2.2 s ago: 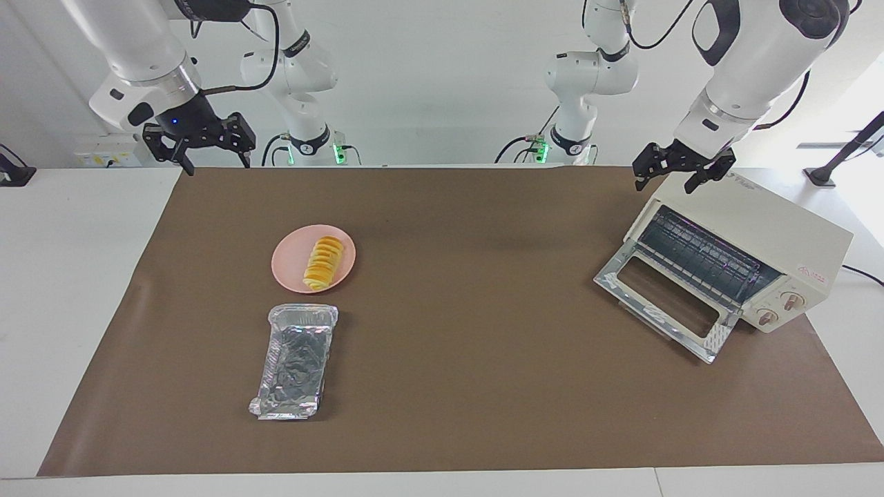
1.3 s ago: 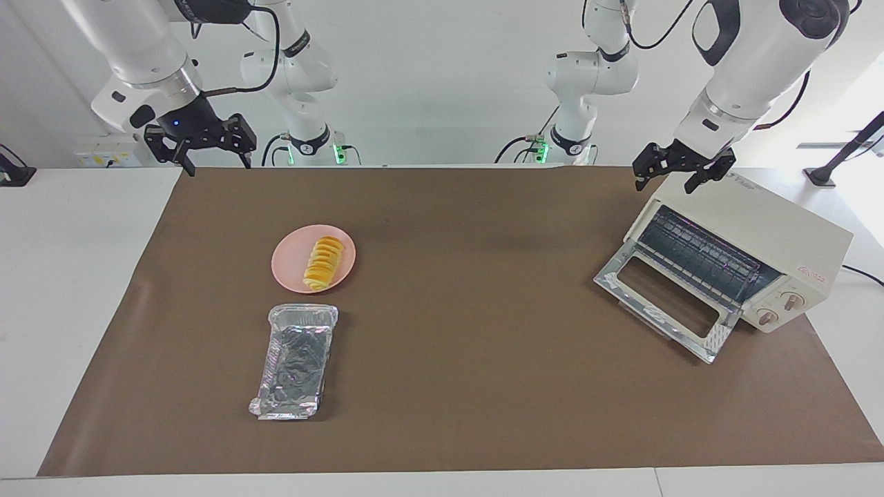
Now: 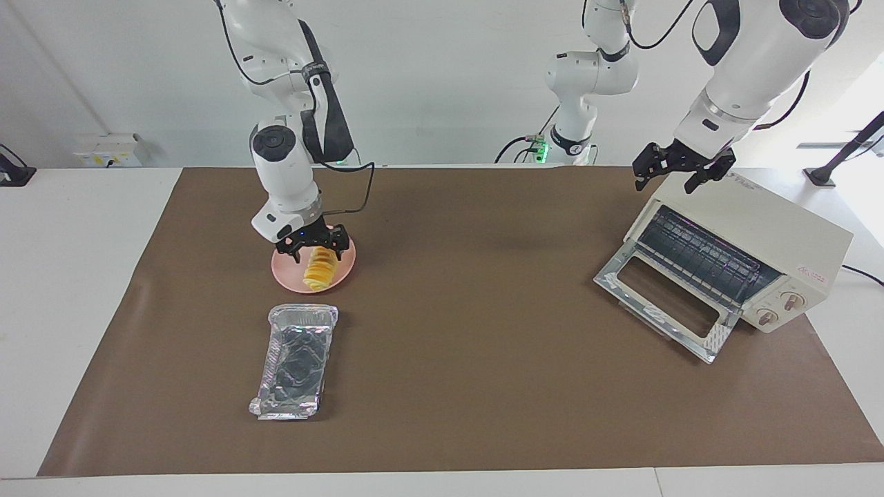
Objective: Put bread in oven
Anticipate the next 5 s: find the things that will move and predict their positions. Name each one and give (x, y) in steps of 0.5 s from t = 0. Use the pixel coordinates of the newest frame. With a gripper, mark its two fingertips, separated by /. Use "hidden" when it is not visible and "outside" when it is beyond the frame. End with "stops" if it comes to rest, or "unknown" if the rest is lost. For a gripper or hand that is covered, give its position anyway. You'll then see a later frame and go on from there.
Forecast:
yellow ridged bread: (323, 262) (323, 262) (323, 262) (315, 261) (291, 278) (284, 325) (297, 352) (297, 359) (291, 364) stops
robot's right gripper: (299, 260)/(337, 258) (303, 271)/(339, 273) (314, 275)/(330, 276) (315, 272)/(320, 272) (276, 283)/(282, 282) (280, 346)/(286, 345) (290, 370)/(296, 369) (288, 371)/(304, 369) (266, 360)/(309, 356) (239, 360)/(285, 355) (234, 373)/(276, 367)

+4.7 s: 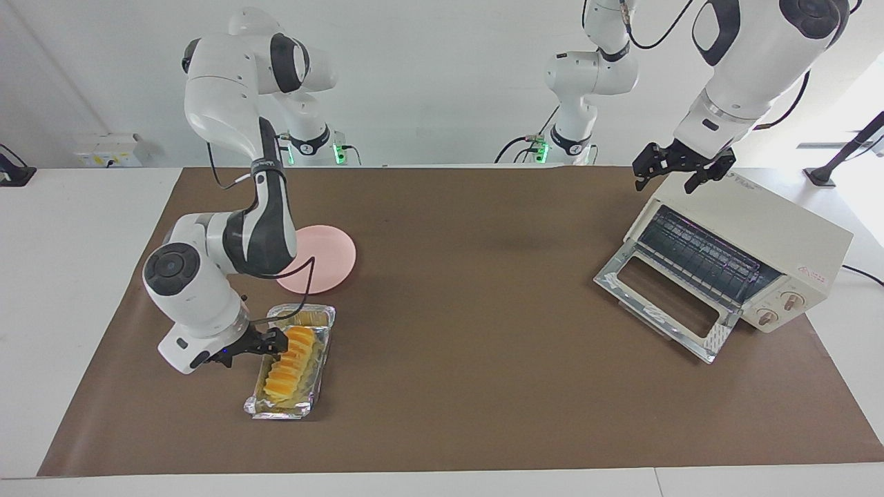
yellow ridged bread: (290, 364) (286, 361) (287, 353) (301, 338) (378, 299) (470, 277) (481, 282) stops
aluminium foil tray: (293, 362) (290, 361) (291, 352) (306, 336) (385, 295) (479, 271) (490, 277) stops
robot's left gripper: (642, 188)/(688, 189) (642, 188)/(688, 189) (642, 188)/(688, 189) (642, 188)/(688, 189) (642, 188)/(688, 189) (642, 188)/(688, 189) (642, 188)/(688, 189) (641, 187)/(686, 188) (545, 210)/(590, 210) (451, 264)/(490, 264) (438, 272)/(462, 270)
robot's right gripper: (230, 363)/(276, 358) (240, 371)/(273, 366) (260, 367)/(261, 367) (265, 346)/(266, 346) (366, 300)/(366, 300) (451, 279)/(452, 279) (460, 287)/(461, 287) (439, 280)/(461, 279) (355, 278)/(399, 275) (278, 266)/(327, 262) (220, 216)/(272, 211)

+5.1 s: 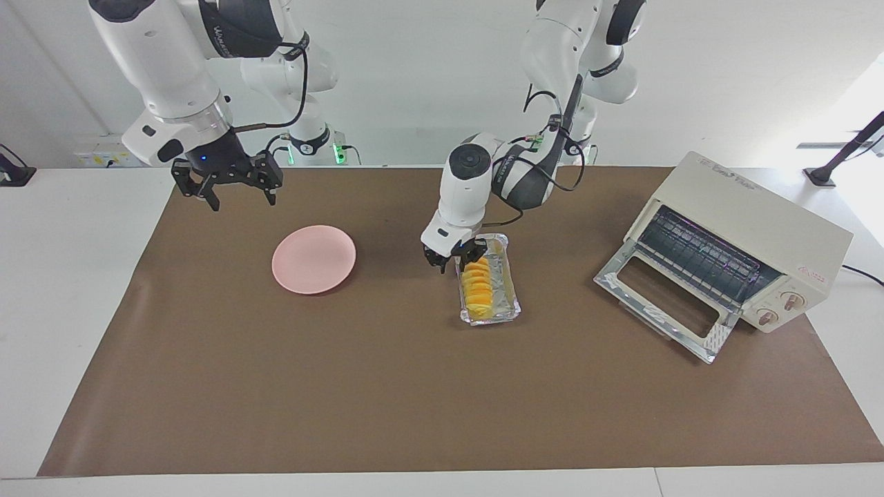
yellow ridged bread: (477, 284) (477, 284) (497, 283) (588, 284) (659, 281) (688, 274) (694, 268) (696, 264) stops
aluminium foil tray: (485, 279) (486, 278) (505, 278) (596, 280) (668, 277) (698, 269) (704, 264) (705, 262) stops
robot's left gripper: (443, 274)/(461, 273) (453, 277)/(457, 276) (467, 276)/(468, 276) (583, 291)/(583, 290) (638, 289)/(638, 288) (671, 278)/(671, 277) (676, 272)/(676, 272) (679, 270)/(680, 269) (678, 266)/(679, 265) (675, 274)/(691, 256) (680, 284)/(707, 257)
robot's right gripper: (218, 206)/(271, 201) (212, 164)/(264, 160) (190, 165)/(244, 160) (184, 173)/(237, 168) stops

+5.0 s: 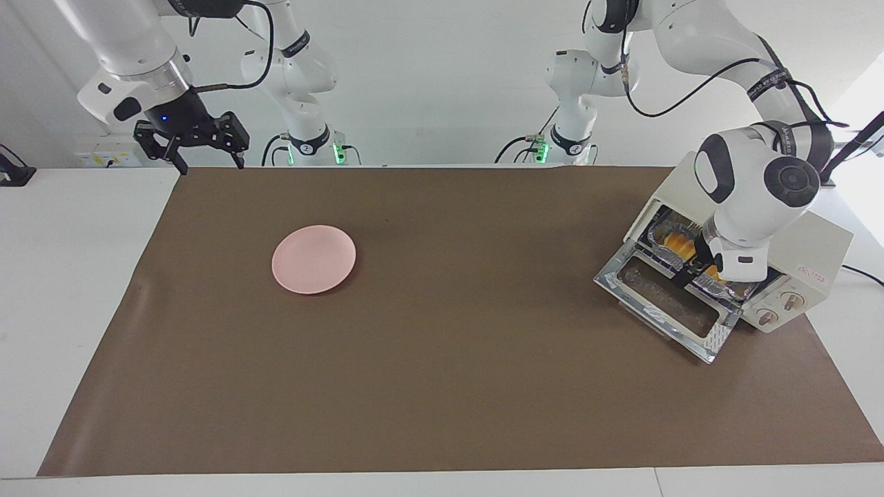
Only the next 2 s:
robot's left gripper: (680, 284)/(707, 257) (675, 249)/(714, 234) (659, 193)/(702, 188) (651, 190)/(694, 187) (651, 185)/(696, 187)

